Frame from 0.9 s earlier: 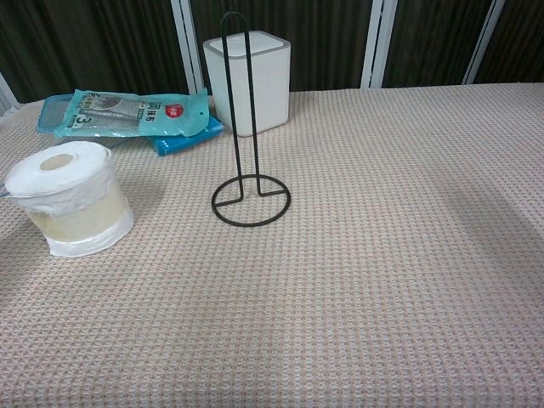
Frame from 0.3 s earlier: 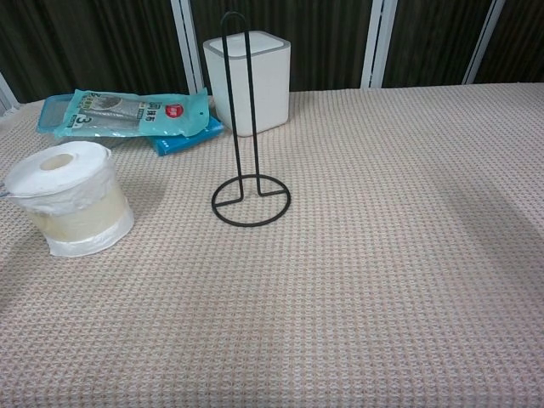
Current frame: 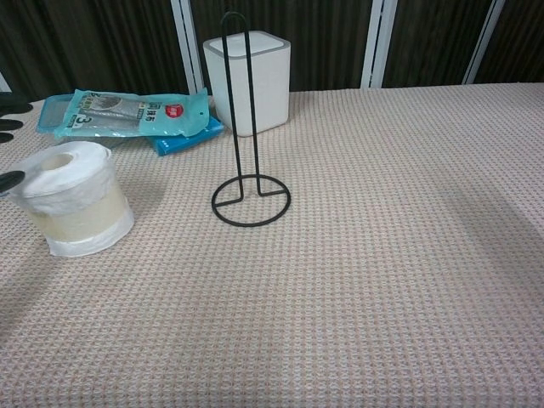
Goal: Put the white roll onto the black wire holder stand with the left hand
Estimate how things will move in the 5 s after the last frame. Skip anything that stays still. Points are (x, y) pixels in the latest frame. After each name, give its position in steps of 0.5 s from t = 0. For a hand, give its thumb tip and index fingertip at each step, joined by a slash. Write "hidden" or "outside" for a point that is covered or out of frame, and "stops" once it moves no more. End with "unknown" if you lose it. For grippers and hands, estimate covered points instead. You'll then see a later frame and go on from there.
white paper roll: (73, 198) (73, 198) (73, 198) (74, 199) (66, 119) (89, 23) (203, 0) (239, 0) (229, 2) (239, 106) (248, 171)
left robot hand: (24, 175)/(32, 107) (65, 196)/(67, 125) (71, 198)/(71, 129) (70, 190)/(77, 144) outside outside outside outside outside outside outside

